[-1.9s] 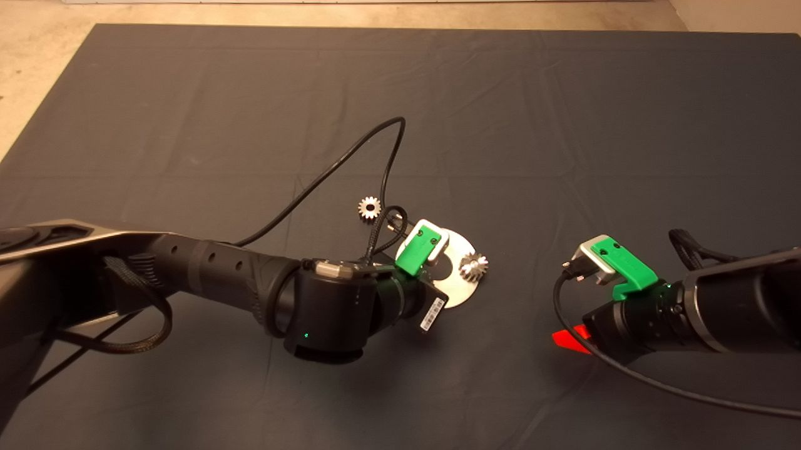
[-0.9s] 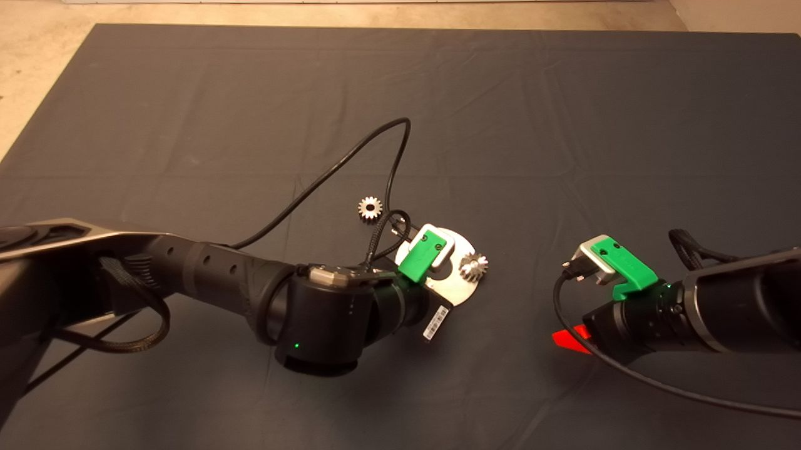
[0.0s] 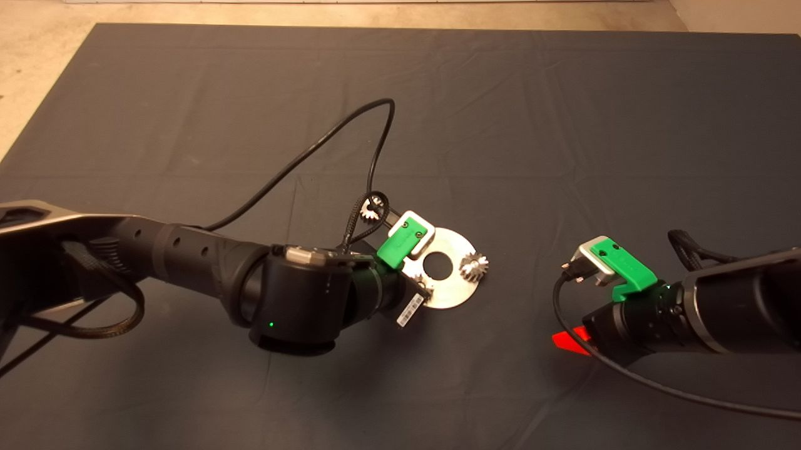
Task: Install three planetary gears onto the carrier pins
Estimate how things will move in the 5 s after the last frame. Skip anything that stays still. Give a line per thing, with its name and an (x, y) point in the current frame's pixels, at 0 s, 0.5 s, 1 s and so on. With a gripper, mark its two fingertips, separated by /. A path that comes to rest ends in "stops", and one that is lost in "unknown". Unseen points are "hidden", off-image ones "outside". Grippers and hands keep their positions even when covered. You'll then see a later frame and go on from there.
robot's left gripper: (386, 266)/(422, 294) (373, 266)/(408, 298) (358, 250)/(393, 282) (356, 240)/(389, 273) (354, 222)/(387, 253) (354, 212)/(386, 242) (363, 209)/(394, 238) (362, 205)/(391, 235) (358, 200)/(387, 230) (355, 195)/(384, 224) (354, 188)/(383, 216)
robot's right gripper: (559, 337)/(598, 317) (559, 342)/(597, 321) (555, 348)/(592, 326) (554, 354)/(591, 331) (557, 360)/(594, 336) stops

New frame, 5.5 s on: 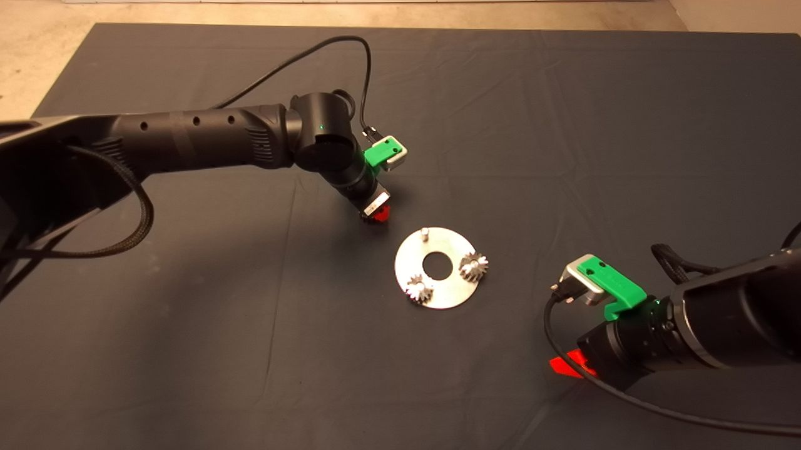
robot's left gripper: (355, 187)/(383, 215) (360, 187)/(386, 213) (361, 190)/(383, 211) (362, 191)/(382, 210) (362, 191)/(381, 210) (363, 196)/(379, 212) (359, 198)/(374, 212) (360, 201)/(372, 213) (361, 202)/(372, 213) stops

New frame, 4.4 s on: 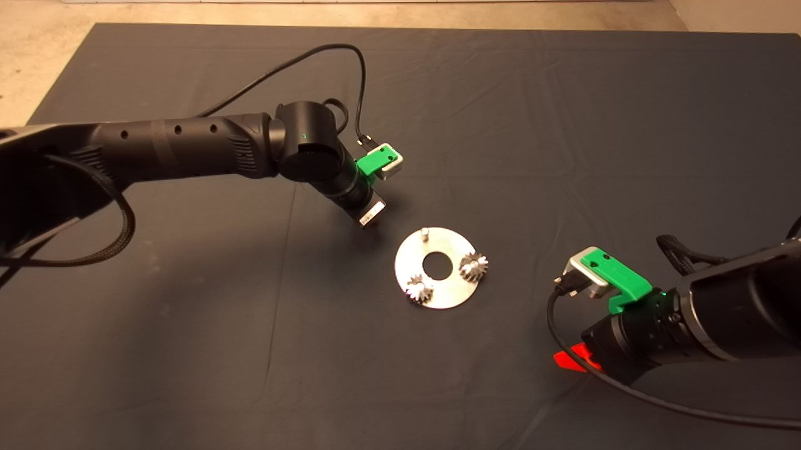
small silver gear: hidden hidden hidden hidden hidden (401, 213) (416, 223) (426, 230) stops
robot's left gripper: (362, 205)/(373, 215) (363, 207)/(373, 216) (364, 211)/(373, 220) (377, 209)/(386, 218) (385, 198)/(394, 207) (410, 216)/(420, 225) (436, 223)/(447, 233) (430, 219)/(440, 229) (428, 208)/(438, 219) (429, 214)/(439, 225) (440, 220)/(450, 231)

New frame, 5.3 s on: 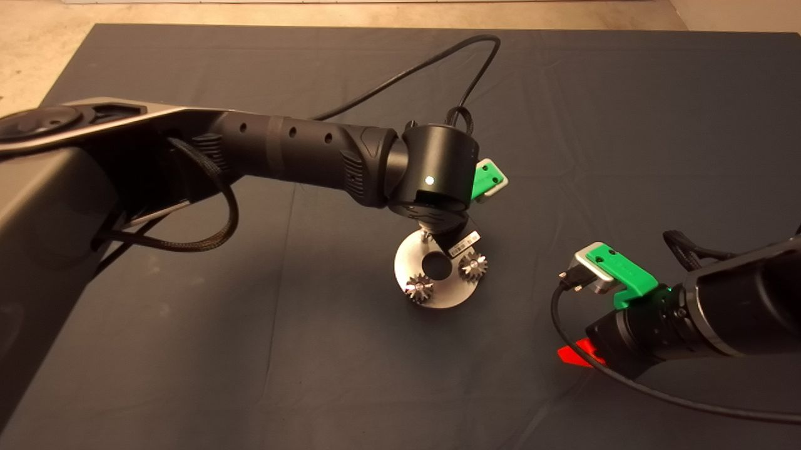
robot's left gripper: (439, 219)/(449, 231) (436, 218)/(445, 230) (437, 219)/(446, 231) (437, 218)/(446, 230) (435, 222)/(443, 233) (432, 221)/(441, 232) (427, 217)/(436, 228) stops

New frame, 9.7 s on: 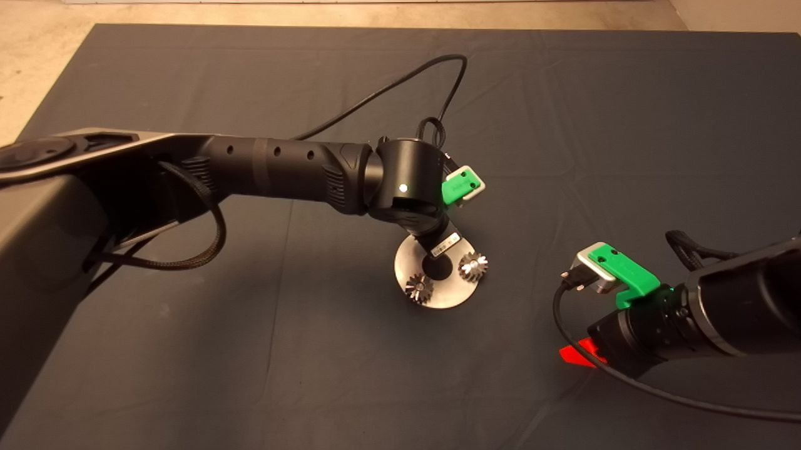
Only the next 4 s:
robot's left gripper: (425, 221)/(436, 235) (421, 218)/(438, 238) (403, 217)/(424, 242) (362, 220)/(386, 246) (333, 290)/(360, 320) (328, 331)/(360, 360) (308, 360)/(345, 389) (307, 372)/(343, 399) (314, 377)/(350, 403)
robot's right gripper: (567, 352)/(605, 328) (567, 352)/(605, 328) (567, 352)/(605, 328) (564, 346)/(601, 322) (529, 349)/(565, 317) (540, 342)/(580, 316) (537, 347)/(576, 322) (530, 356)/(570, 333) (523, 363)/(562, 341)

